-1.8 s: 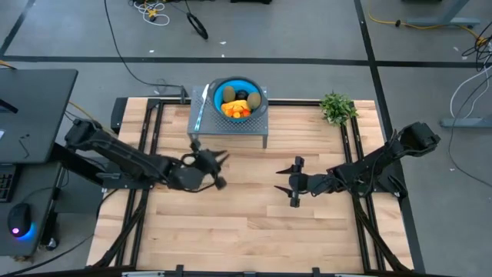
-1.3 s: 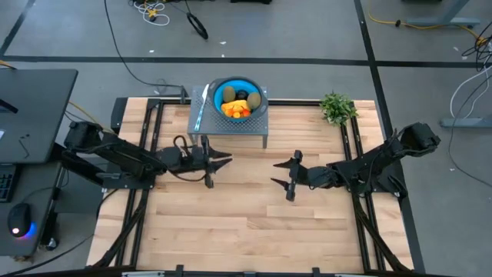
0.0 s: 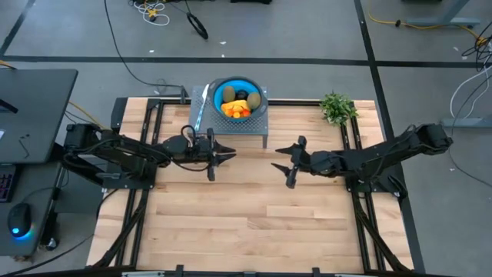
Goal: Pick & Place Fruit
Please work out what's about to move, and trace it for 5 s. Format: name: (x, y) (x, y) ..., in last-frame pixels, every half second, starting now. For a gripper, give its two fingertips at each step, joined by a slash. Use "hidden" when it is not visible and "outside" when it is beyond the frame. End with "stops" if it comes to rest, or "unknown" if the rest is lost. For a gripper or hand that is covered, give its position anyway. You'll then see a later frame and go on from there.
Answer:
robot's left gripper: (236, 150)/(236, 154) (208, 145)/(208, 146) (194, 144)/(194, 145) (190, 144)/(190, 144) (192, 147)/(192, 147) stops
robot's right gripper: (270, 163)/(274, 150) (285, 162)/(289, 150) (291, 159)/(294, 151) (292, 159)/(295, 150) (292, 159)/(295, 150) (292, 160)/(294, 151) (292, 163)/(293, 157) (299, 161)/(299, 160) (310, 153)/(310, 153) (318, 153)/(318, 153) (319, 149)/(319, 149)

